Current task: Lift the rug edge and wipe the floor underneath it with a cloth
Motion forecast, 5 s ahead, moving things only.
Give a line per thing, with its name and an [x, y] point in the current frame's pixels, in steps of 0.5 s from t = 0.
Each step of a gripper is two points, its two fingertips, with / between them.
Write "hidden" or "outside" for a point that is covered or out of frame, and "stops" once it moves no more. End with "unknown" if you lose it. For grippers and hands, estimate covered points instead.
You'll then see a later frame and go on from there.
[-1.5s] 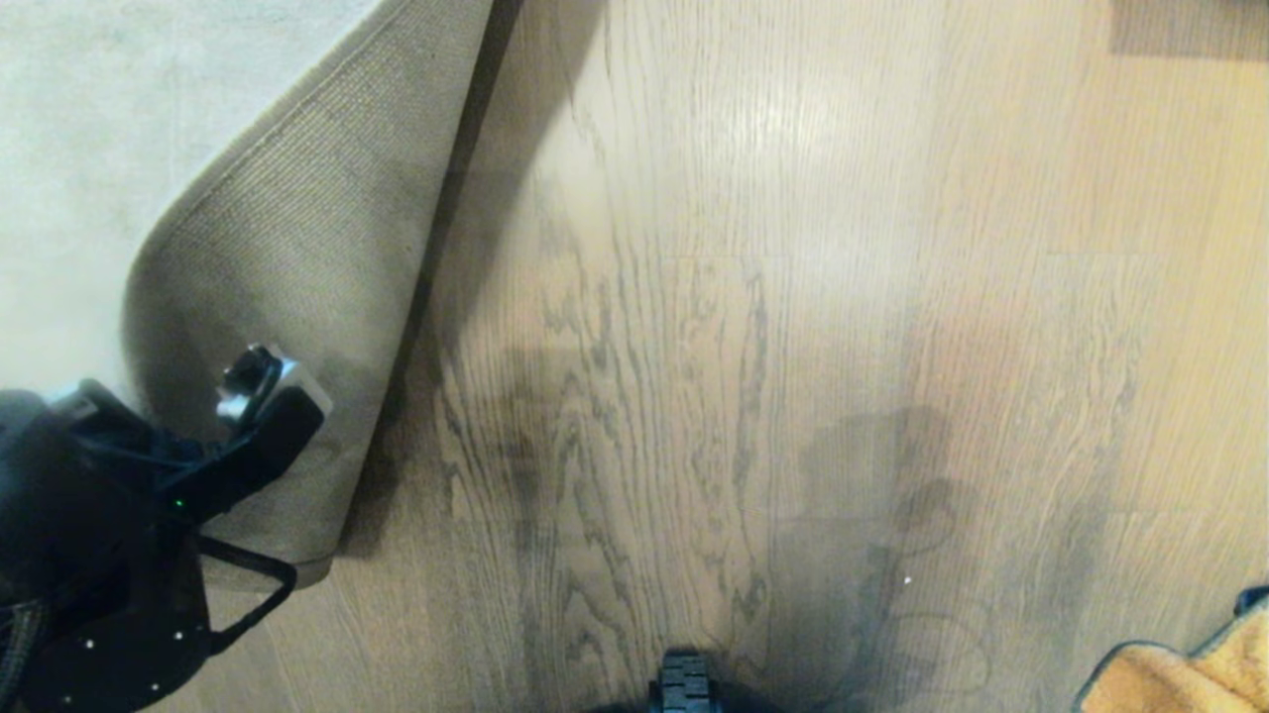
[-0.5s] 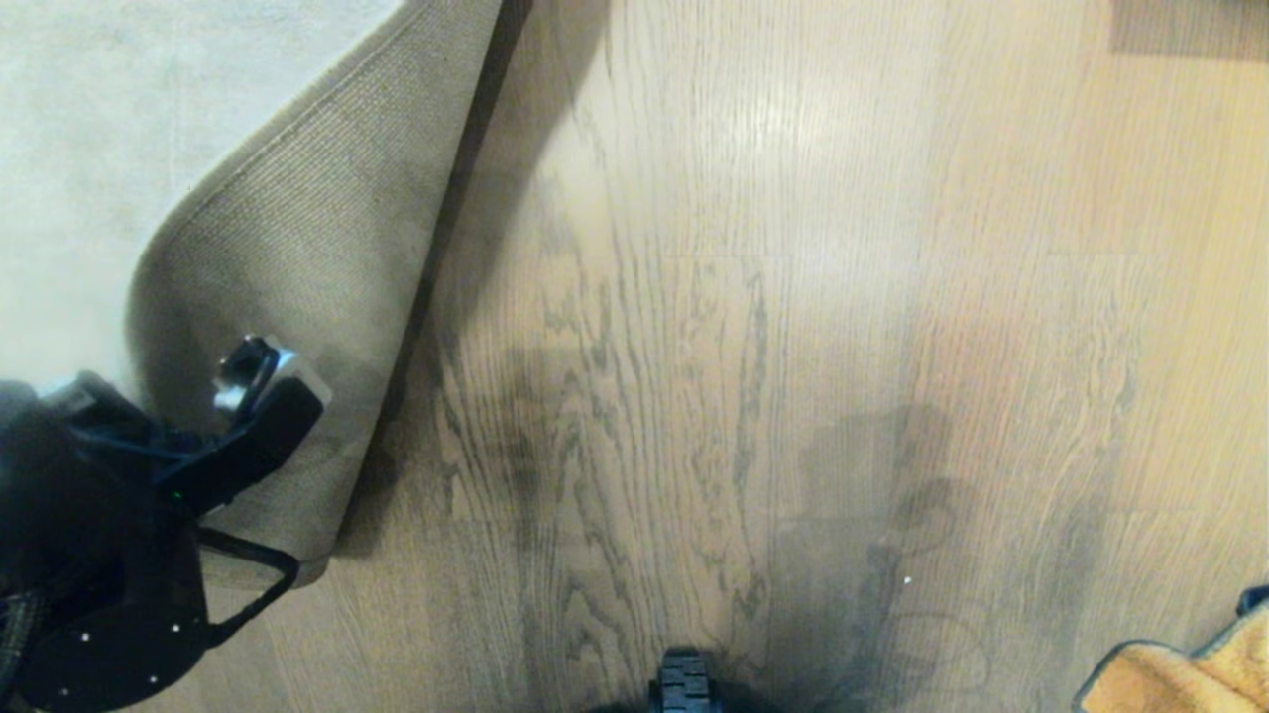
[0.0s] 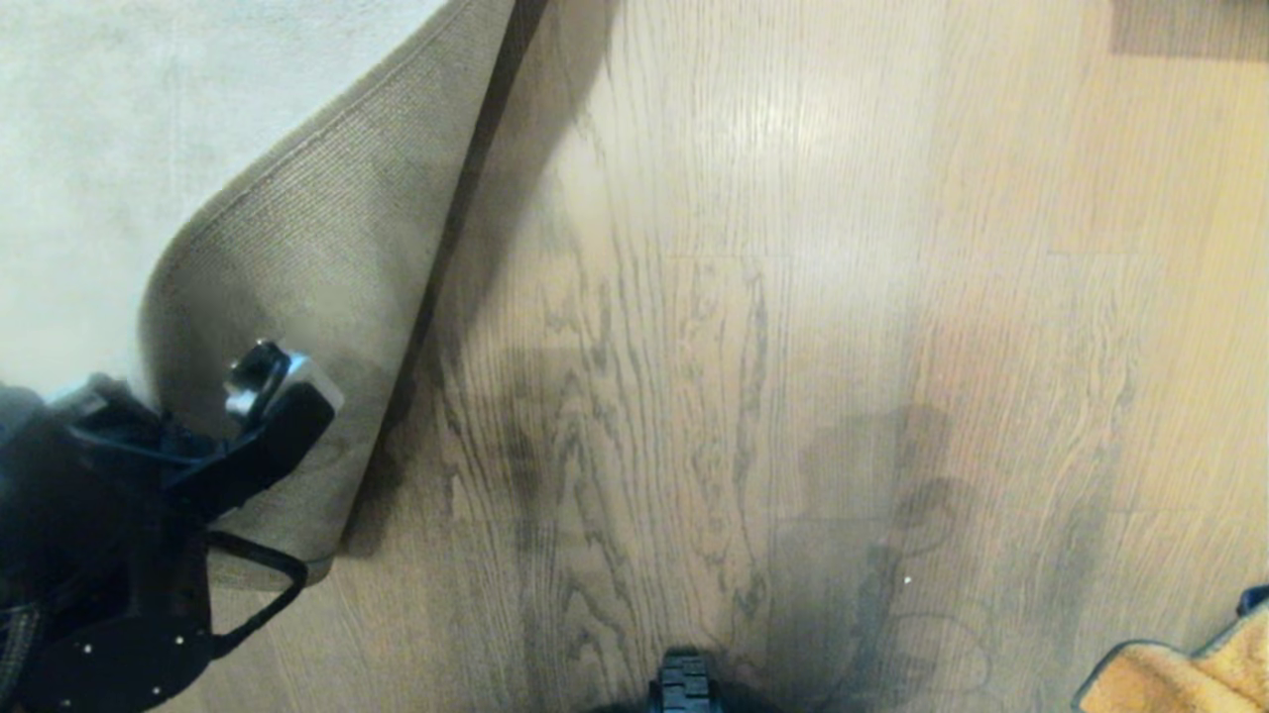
light grey rug: [216, 259] [233, 252] [251, 245] [264, 242] [273, 242] [280, 242] [284, 244] [290, 248] [295, 252] [290, 248] [284, 245]
robot's left gripper: [153, 390]/[173, 407] [121, 359]/[203, 425] [95, 344]/[221, 422] [91, 348]/[251, 416] [127, 350]/[299, 407] [202, 385]/[363, 425] [246, 376]/[404, 407] [332, 389]/[480, 412] [375, 399]/[522, 417] [355, 390]/[511, 405] [294, 387]/[466, 397]

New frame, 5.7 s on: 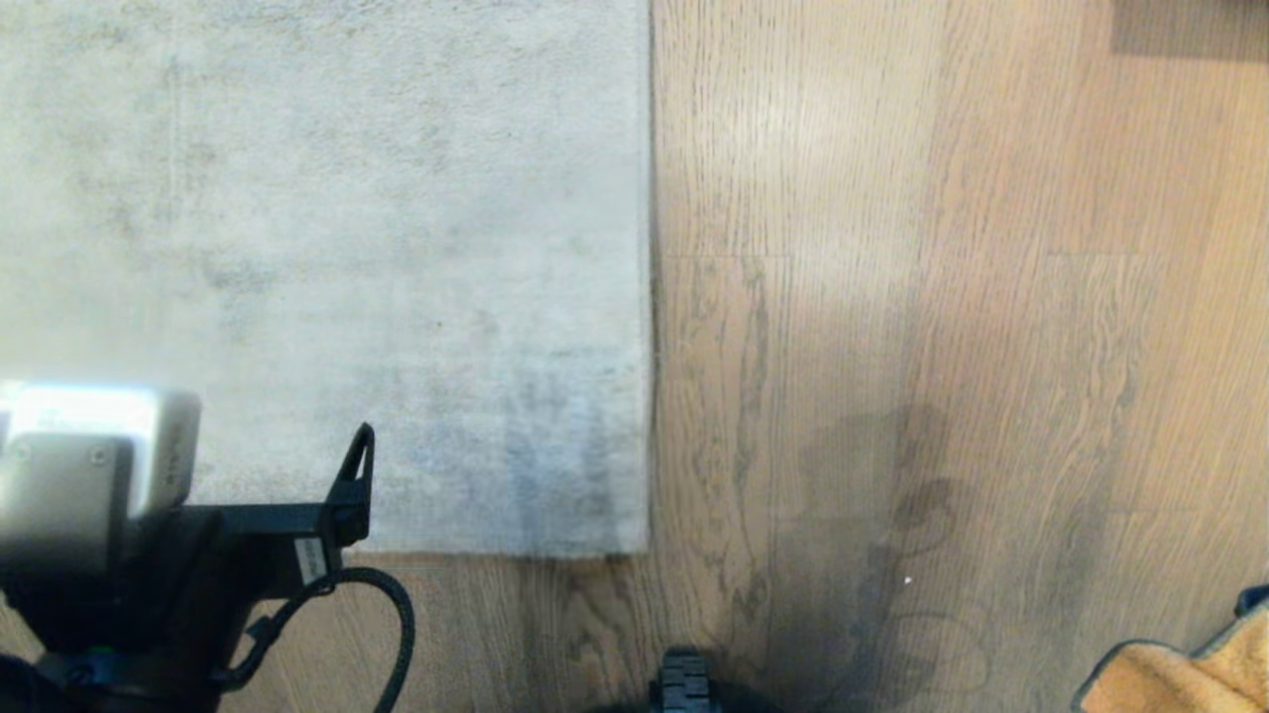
robot's left gripper: [196, 426]/[383, 430] [211, 438]/[393, 447] [265, 451]/[429, 468] [378, 474]/[407, 479] [476, 502]/[479, 504] [578, 579]/[580, 581] [535, 651]/[537, 652] [516, 627]/[518, 628] [530, 596]/[532, 597] [550, 536]/[552, 537] [558, 515]/[560, 516]

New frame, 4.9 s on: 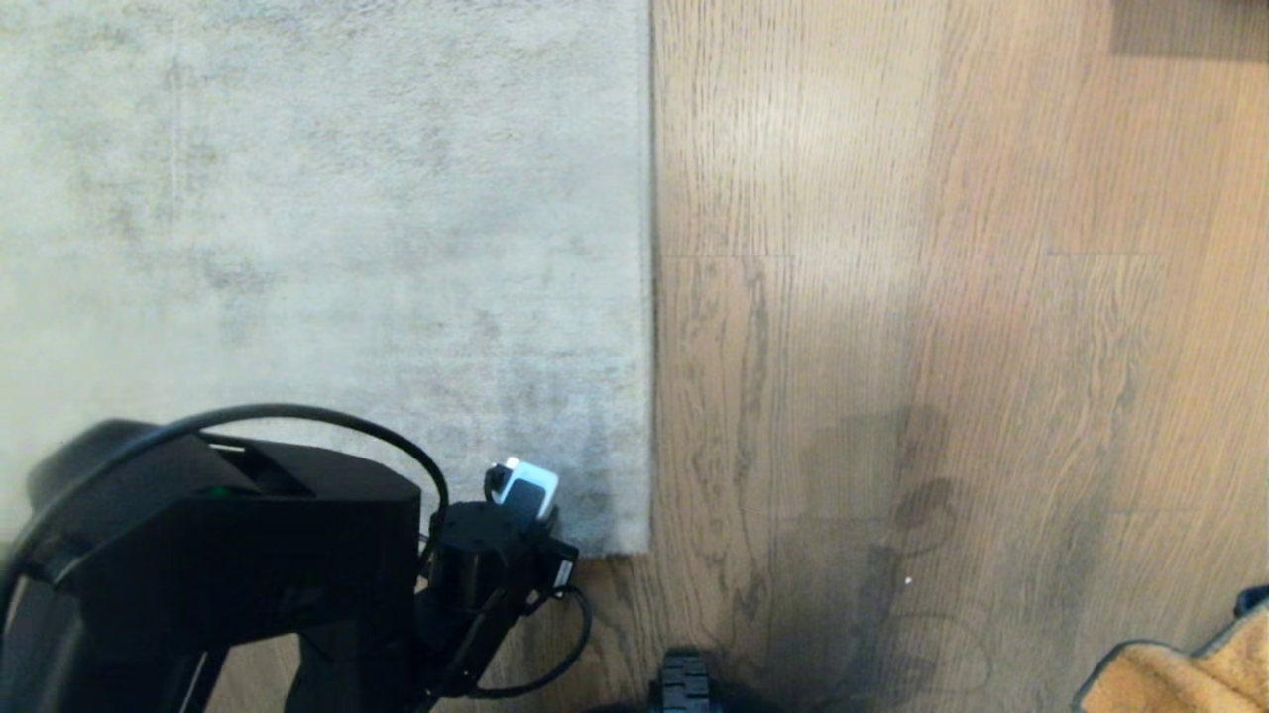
robot's left gripper: [558, 514]/[560, 515] [557, 511]/[559, 512] [526, 476]/[529, 477] [426, 468]/[429, 469] [352, 507]/[354, 508] [316, 626]/[318, 628] outside outside outside outside outside

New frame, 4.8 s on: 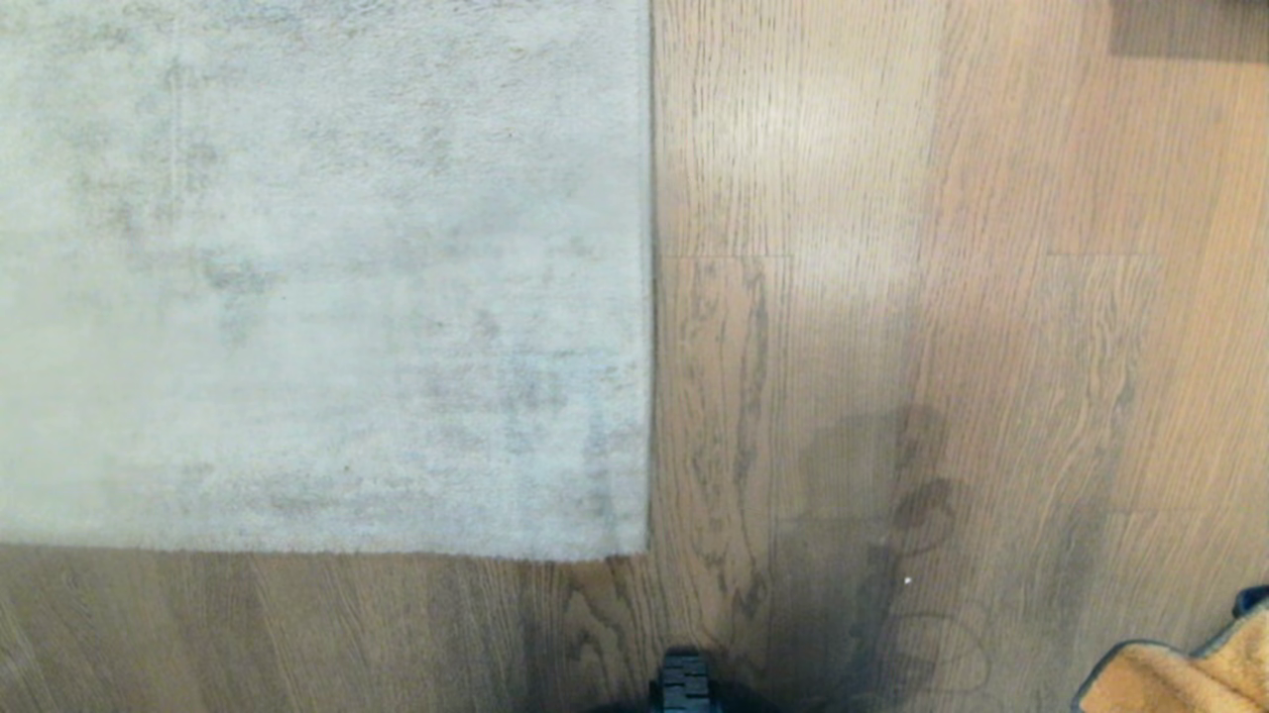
light grey rug: [325, 275] [325, 275] [325, 275] [325, 275] [325, 275] [319, 276] [311, 277] [286, 277] [245, 279] stops

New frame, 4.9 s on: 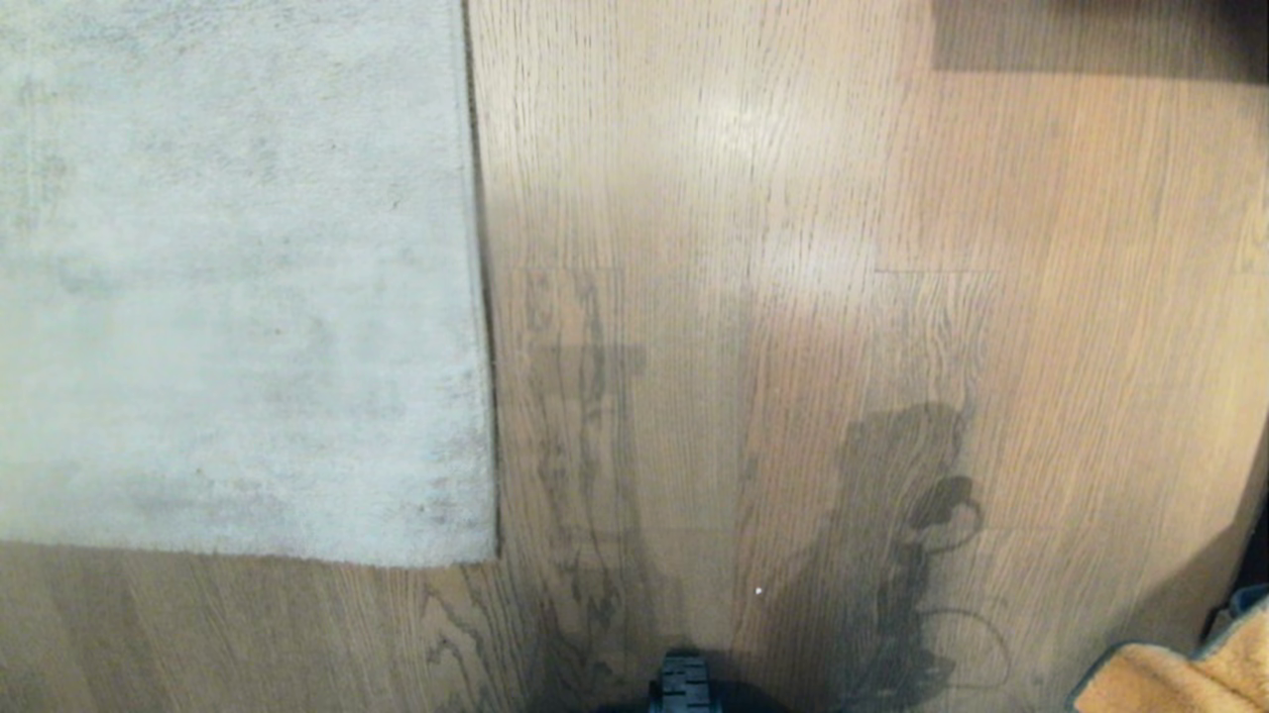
orange cloth: [1192, 673] [1192, 673] [1192, 673] [1192, 673] [1192, 669] [1186, 587] [1181, 504] [1154, 403] [1130, 336] [1117, 307] [1104, 315]
robot's right gripper: outside outside outside outside outside outside outside [1221, 400]/[1242, 398] [1170, 327]/[1189, 327] [1164, 311]/[1182, 311] [1149, 320]/[1166, 321]

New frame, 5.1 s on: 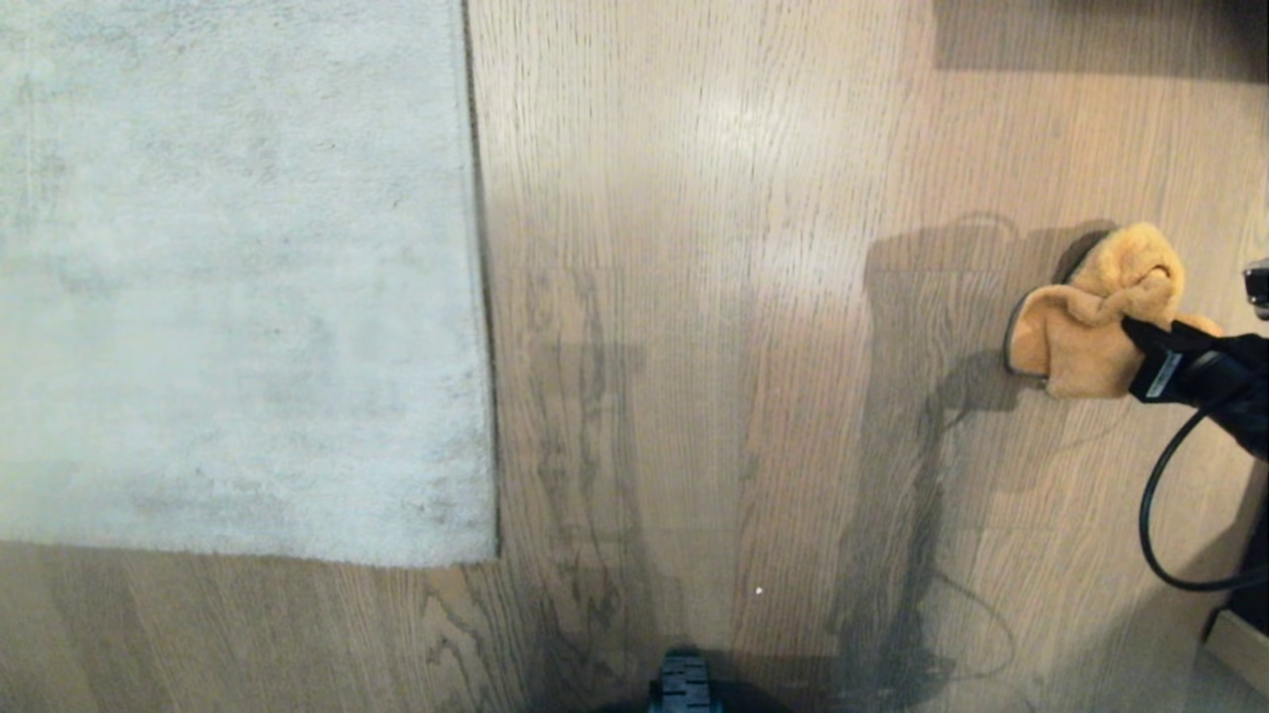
robot's right gripper: [1148, 322]/[1164, 322] [1119, 323]/[1182, 323] [1106, 313]/[1200, 313] [1113, 308]/[1224, 305] [1129, 323]/[1235, 320] [1190, 331]/[1195, 330] [1202, 326]/[1204, 326] [1213, 354]/[1216, 354] [1232, 385]/[1235, 385] [1238, 394]/[1241, 394] [1260, 425]/[1263, 425]

